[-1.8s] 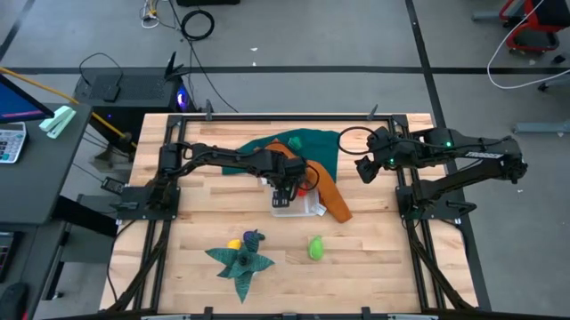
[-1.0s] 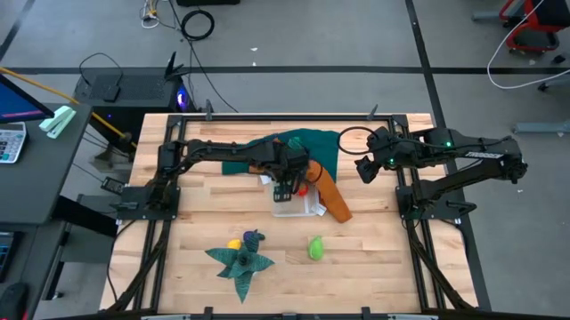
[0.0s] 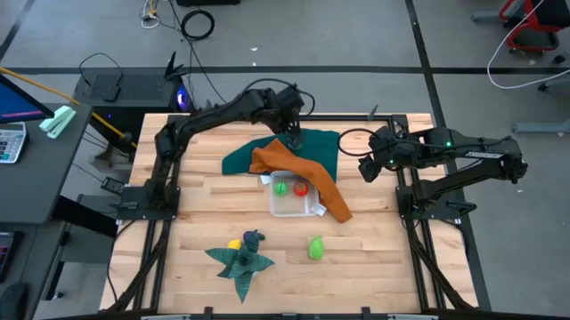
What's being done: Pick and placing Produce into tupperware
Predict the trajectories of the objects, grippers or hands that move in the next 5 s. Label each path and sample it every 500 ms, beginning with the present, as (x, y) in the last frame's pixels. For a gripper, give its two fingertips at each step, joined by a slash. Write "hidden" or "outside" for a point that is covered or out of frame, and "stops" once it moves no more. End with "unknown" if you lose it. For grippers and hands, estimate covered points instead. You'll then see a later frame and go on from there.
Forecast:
robot's left gripper: (287, 130)/(297, 138) (291, 130)/(300, 137) (293, 125)/(302, 132) (292, 137)/(301, 144) (292, 133)/(301, 143) (291, 134)/(302, 146) (288, 138)/(300, 150) stops
robot's right gripper: (360, 160)/(372, 150) (358, 164)/(369, 155) (357, 165)/(368, 156) (354, 167)/(366, 158) stops

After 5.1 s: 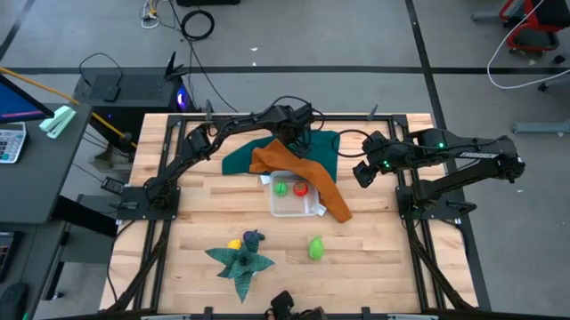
dark green toy pepper: (295, 143) (295, 143) (295, 143) (295, 143) hidden hidden hidden hidden hidden hidden (282, 203)
robot's left gripper: (289, 138)/(300, 150) (289, 138)/(299, 149) (289, 138)/(298, 148) (288, 138)/(297, 148) (293, 139)/(301, 150) (296, 151)/(304, 163) (299, 176)/(306, 189) (285, 189)/(292, 204) (278, 194)/(285, 208) stops
robot's right gripper: (354, 169)/(366, 160) (354, 169)/(366, 159) (354, 169)/(366, 159) (354, 169)/(366, 159) (358, 167)/(370, 158) (368, 164)/(380, 155) stops

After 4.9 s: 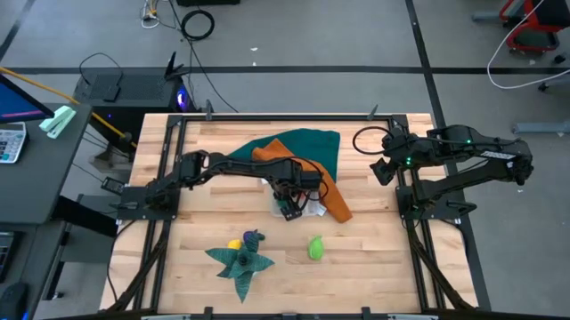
robot's left gripper: (281, 194)/(287, 210) (281, 185)/(290, 203) (286, 154)/(298, 172) (259, 163)/(273, 177) (237, 160)/(251, 173) (226, 151)/(239, 165) stops
robot's right gripper: (371, 166)/(382, 156) (372, 166)/(382, 156) (378, 162)/(389, 152) (377, 168)/(387, 158) (356, 206)/(364, 196) (333, 248)/(338, 236) (322, 251)/(321, 235) (326, 254)/(315, 241) (324, 256)/(311, 244) (321, 257)/(309, 246) (319, 255)/(310, 246)

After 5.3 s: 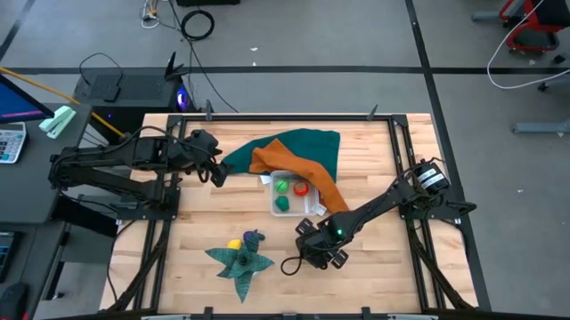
light green toy pear: hidden hidden (305, 228) hidden hidden hidden hidden hidden (304, 203) stops
robot's right gripper: (319, 254)/(309, 245) (315, 248)/(306, 238) (298, 220)/(293, 208) (293, 207)/(291, 194) (293, 208)/(292, 196) (296, 204)/(295, 193) (302, 207)/(300, 196) (300, 209)/(298, 194) (293, 196)/(291, 183) (318, 196)/(318, 184) (344, 215)/(346, 204)

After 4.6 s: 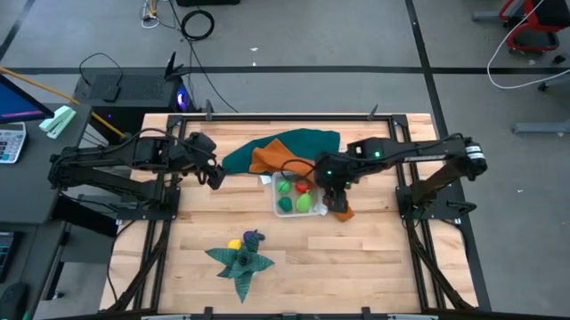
robot's left gripper: (217, 157)/(230, 170) (217, 160)/(229, 173) (212, 162)/(226, 174) (209, 169)/(224, 178) (216, 175)/(231, 185) (207, 205)/(223, 211) (209, 219)/(223, 226) (213, 225)/(227, 232) (224, 235)/(237, 243) (223, 239)/(236, 247) (228, 242)/(241, 249)
robot's right gripper: (324, 198)/(324, 186) (342, 219)/(344, 208) (342, 225)/(341, 214) (350, 223)/(349, 211) (344, 222)/(345, 212) (345, 226)/(348, 217) (345, 227)/(348, 218) (346, 229)/(349, 220) stops

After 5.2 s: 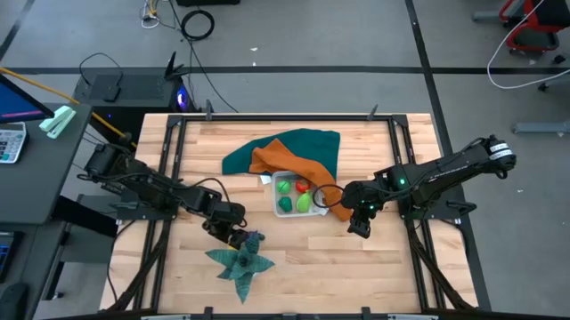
yellow toy lemon: (235, 245) (235, 245) (235, 245) (235, 245) (235, 244) (231, 243) (226, 241) (222, 240) (217, 238) (220, 235) (223, 232)
robot's left gripper: (228, 244)/(242, 251) (229, 244)/(241, 251) (231, 244)/(240, 249) (232, 243)/(240, 247) (235, 238)/(242, 242) (237, 236)/(242, 239) (237, 234)/(243, 239) (229, 223)/(239, 230) (213, 226)/(222, 235) (208, 230)/(215, 241) (208, 227)/(216, 238)

